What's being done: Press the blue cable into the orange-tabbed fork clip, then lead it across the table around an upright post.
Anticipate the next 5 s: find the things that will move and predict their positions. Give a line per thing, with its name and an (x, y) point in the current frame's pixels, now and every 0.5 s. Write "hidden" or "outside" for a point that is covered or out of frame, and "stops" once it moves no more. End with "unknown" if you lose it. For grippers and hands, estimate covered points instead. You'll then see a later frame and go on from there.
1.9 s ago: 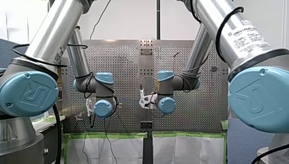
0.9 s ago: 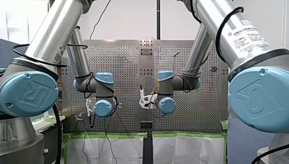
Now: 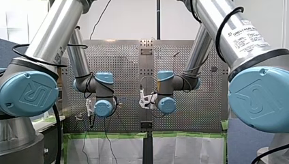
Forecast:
blue cable: (106, 132) (106, 132) (106, 132) (106, 133) (105, 133) (104, 134) (103, 135) (102, 134) (100, 133) (97, 134) (93, 137)
robot's left gripper: (114, 100) (114, 100) (114, 100) (113, 101) (112, 106) (112, 106) (112, 106) (113, 100) (108, 94) (105, 98) (95, 107)
robot's right gripper: (155, 97) (155, 97) (155, 97) (155, 97) (155, 97) (152, 99) (151, 105) (149, 95) (144, 93) (141, 102) (140, 110)

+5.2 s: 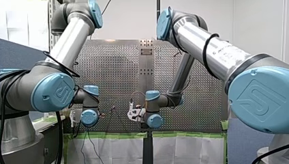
blue cable: (92, 138) (92, 140) (94, 142) (96, 140) (99, 138) (101, 138) (101, 138) (98, 137) (95, 135) (93, 134) (93, 133)
robot's left gripper: (95, 112) (99, 123) (101, 123) (104, 118) (106, 114) (106, 114) (106, 112) (105, 111) (100, 111) stops
robot's right gripper: (139, 109) (141, 112) (143, 111) (143, 111) (145, 111) (146, 111) (148, 110) (150, 110) (153, 109) (156, 106) (158, 106)

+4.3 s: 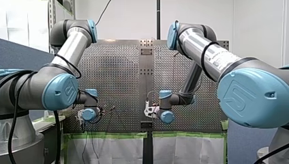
blue cable: (93, 134) (93, 134) (93, 133) (95, 133) (104, 132) stops
robot's left gripper: (100, 111) (101, 110) (102, 110) (100, 115) (101, 121) (102, 120) (104, 112) (106, 111) (106, 110) (106, 110) (110, 110)

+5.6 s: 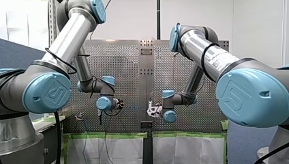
robot's left gripper: (121, 104) (122, 106) (121, 108) (121, 107) (123, 111) (122, 106) (122, 107) (120, 107) (119, 107) (120, 107) (122, 107)

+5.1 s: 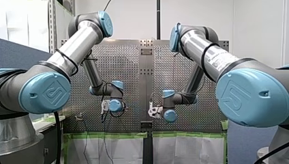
blue cable: (104, 131) (108, 127) (109, 121) (110, 117) (111, 113) (113, 109) (114, 106) (115, 103) (117, 101) (119, 99) (121, 98)
robot's left gripper: (122, 106) (127, 98) (132, 84) (132, 77) (132, 69) (133, 58) (136, 51) (139, 46) (144, 40) (149, 39) (153, 38)
robot's right gripper: (160, 109) (159, 99) (160, 87) (160, 71) (162, 55) (163, 49) (167, 45) (172, 42) (177, 41) (182, 41) (189, 40)

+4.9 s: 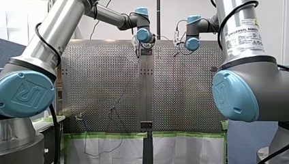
blue cable: (121, 98) (122, 98) (123, 97) (124, 97) (125, 97) (125, 98) (126, 98) (128, 96) (132, 93) (137, 89) (141, 86)
robot's left gripper: (153, 39) (155, 38) (160, 45) (163, 47) (163, 52) (163, 57) (163, 61) (163, 61) (162, 63) (160, 64) (159, 65)
robot's right gripper: (188, 40) (192, 42) (197, 41) (201, 42) (201, 47) (200, 54) (199, 61) (199, 68) (199, 78) (202, 88) (204, 95)

